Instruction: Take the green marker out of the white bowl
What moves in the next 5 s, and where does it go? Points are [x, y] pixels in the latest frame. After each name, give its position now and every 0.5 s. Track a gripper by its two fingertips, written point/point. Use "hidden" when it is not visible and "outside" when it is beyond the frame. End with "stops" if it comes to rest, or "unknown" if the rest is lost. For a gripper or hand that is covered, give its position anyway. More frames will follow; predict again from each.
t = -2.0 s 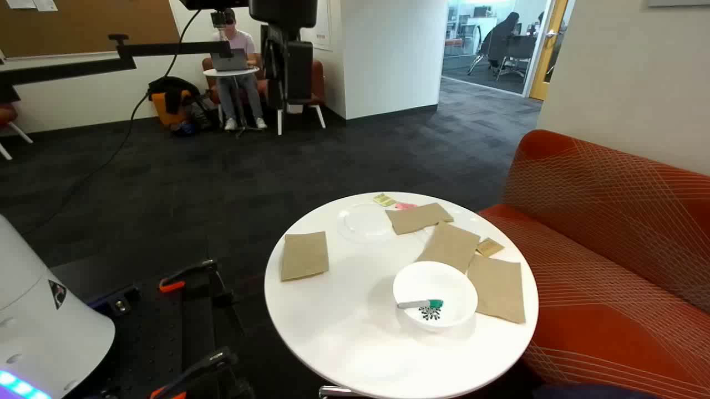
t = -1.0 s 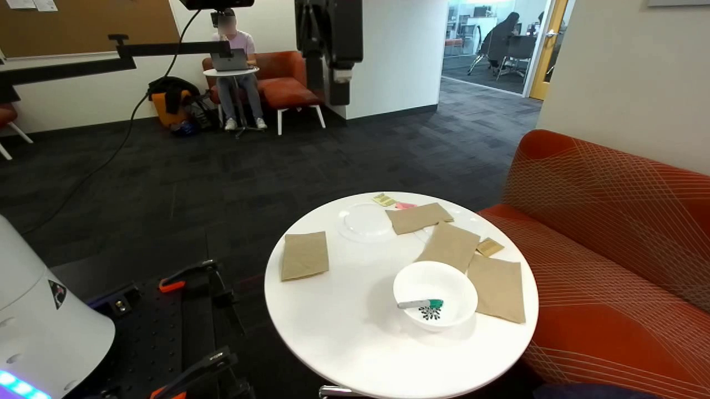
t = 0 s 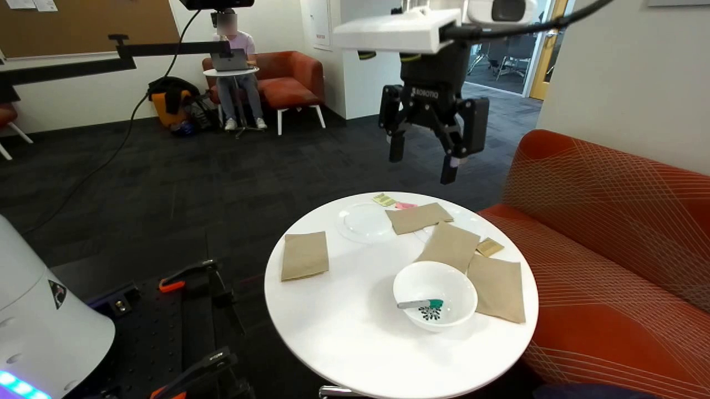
gripper: [447, 181]/[398, 162] [464, 248]/[416, 219] [464, 260]/[417, 229] [457, 257]/[413, 229] [453, 265]/[414, 237] [443, 274]/[410, 244] [441, 284]/[410, 251] [441, 298]/[415, 268] [441, 312]/[417, 283] [441, 316]/[419, 288] [435, 309]/[414, 285]

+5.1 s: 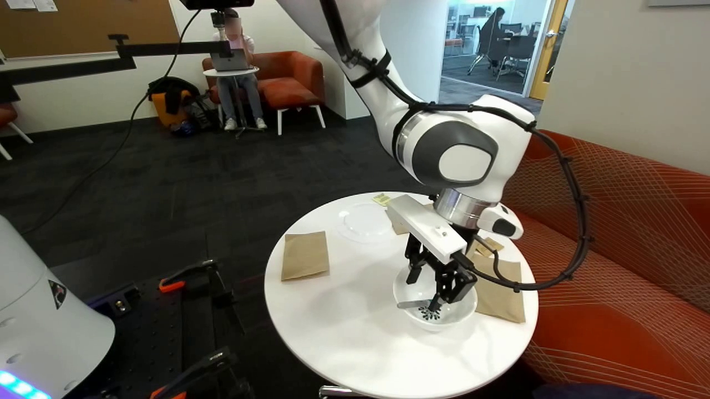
green marker: [420, 304] [420, 304] [420, 303] [422, 298] [423, 279] [413, 257] [400, 244] [392, 245] [384, 246] [387, 260] [389, 266]
gripper: [434, 308]/[412, 284] [426, 310]/[404, 285] [419, 305]/[411, 296] [422, 302]/[417, 297] [427, 284]/[421, 279] [413, 256]/[406, 253] [404, 242]/[398, 241] [397, 237]/[391, 236] [388, 245]/[383, 244] [390, 261]/[385, 259] [395, 265]/[384, 262]

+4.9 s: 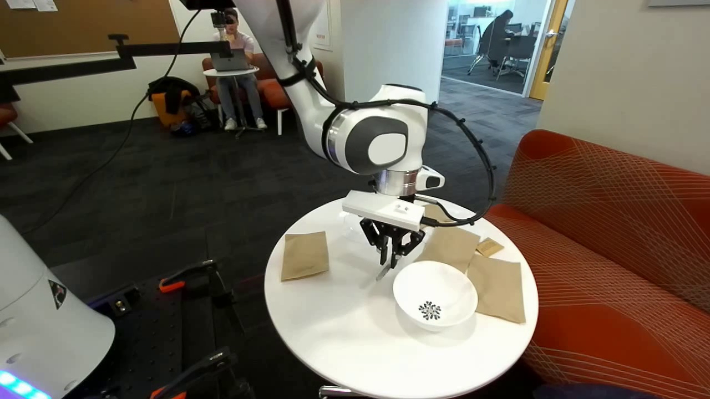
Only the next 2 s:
gripper: [393, 265]/[385, 262] [408, 262]/[379, 254] [409, 248]/[389, 245] [420, 214]/[379, 213] [410, 208]/[366, 206]

